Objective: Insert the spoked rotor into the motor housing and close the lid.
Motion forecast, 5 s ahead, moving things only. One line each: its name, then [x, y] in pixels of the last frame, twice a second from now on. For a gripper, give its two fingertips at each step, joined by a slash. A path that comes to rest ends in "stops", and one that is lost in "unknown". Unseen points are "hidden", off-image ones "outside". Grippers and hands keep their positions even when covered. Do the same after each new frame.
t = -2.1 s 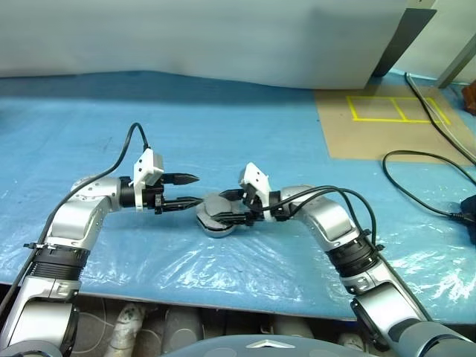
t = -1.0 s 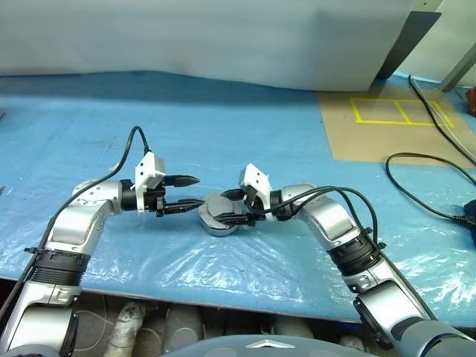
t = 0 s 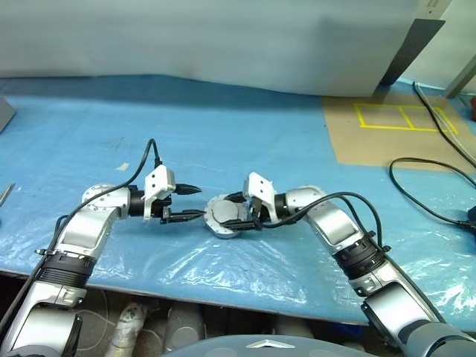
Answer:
round silver lid: [225, 213] [226, 216] [227, 216] [225, 217] [225, 216] [226, 217] [228, 217] [228, 216] [229, 215] [227, 206] [222, 186]
silver motor housing: [225, 219] [226, 221] [227, 222] [226, 222] [226, 222] [227, 222] [228, 222] [228, 222] [229, 221] [227, 212] [222, 191]
left gripper: [202, 190]/[206, 213] [204, 192]/[208, 215] [206, 195]/[210, 217] [209, 198]/[212, 220] [211, 205]/[211, 224] [213, 214]/[212, 216] [214, 215]/[214, 217] [215, 214]/[214, 216] [216, 213]/[215, 215] [211, 205]/[210, 208] [197, 185]/[196, 189]
right gripper: [223, 199]/[219, 225] [224, 200]/[222, 227] [225, 201]/[222, 228] [223, 202]/[221, 229] [223, 202]/[220, 228] [224, 201]/[221, 228] [225, 199]/[222, 231] [229, 208]/[229, 229] [232, 217]/[237, 226] [235, 212]/[240, 218] [232, 194]/[237, 200]

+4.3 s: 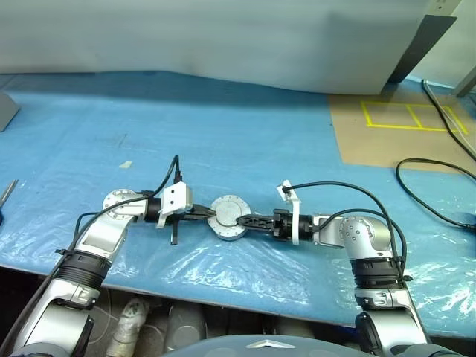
round silver lid: [229, 214] [224, 194] [219, 174] [213, 153] [213, 150] [214, 151] [213, 151] [212, 154] [211, 155] [209, 156] [207, 157]
silver motor housing: [229, 221] [224, 199] [219, 178] [213, 157] [213, 154] [214, 154] [213, 155] [212, 157] [211, 158] [209, 159] [207, 159]
left gripper: [216, 213]/[216, 215] [203, 193]/[201, 196] [189, 173]/[187, 178] [184, 157]/[181, 164] [200, 155]/[196, 164] [215, 144]/[209, 156] [224, 141]/[218, 153] [225, 143]/[220, 155] [220, 142]/[216, 155] [216, 143]/[212, 155] [213, 143]/[209, 155]
right gripper: [236, 219]/[241, 225] [233, 201]/[238, 207] [230, 183]/[235, 190] [226, 164]/[232, 173] [227, 160]/[232, 169] [227, 160]/[233, 169] [226, 159]/[231, 170] [225, 161]/[231, 170] [223, 162]/[230, 171] [222, 163]/[228, 172] [220, 164]/[227, 173]

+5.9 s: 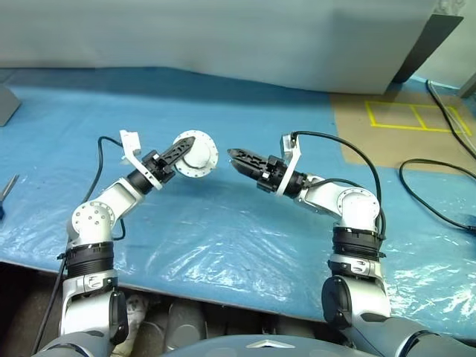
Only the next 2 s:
round silver lid: [195, 153] [164, 150] [132, 155] [124, 156] [119, 157]
silver motor housing: [196, 155] [165, 153] [132, 159] [125, 161] [121, 162]
left gripper: [195, 137]/[192, 150] [162, 135]/[161, 147] [125, 141]/[125, 152] [77, 149]/[78, 158] [48, 154]/[51, 161]

